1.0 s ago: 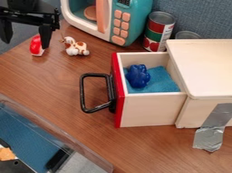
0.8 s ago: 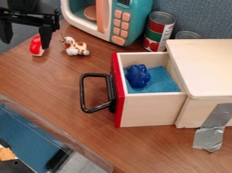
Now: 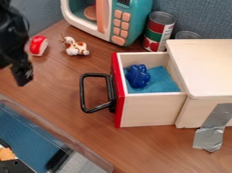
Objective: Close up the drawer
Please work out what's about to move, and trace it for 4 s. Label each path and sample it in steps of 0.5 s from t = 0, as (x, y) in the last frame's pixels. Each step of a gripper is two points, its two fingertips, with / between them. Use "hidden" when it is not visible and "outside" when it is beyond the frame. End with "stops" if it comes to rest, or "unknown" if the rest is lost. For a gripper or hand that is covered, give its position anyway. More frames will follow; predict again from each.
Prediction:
red-fronted wooden drawer with black handle: (144, 90) (144, 90) (144, 90) (145, 89) (149, 89) (165, 88) (183, 88) (198, 87) (204, 87)
black robot gripper: (24, 85)/(22, 62) (38, 92)/(41, 68) (46, 103)/(54, 78) (63, 104)/(68, 79) (79, 108)/(82, 82) (96, 112)/(97, 84) (115, 109)/(114, 82) (131, 108)/(128, 80) (135, 109)/(133, 82)

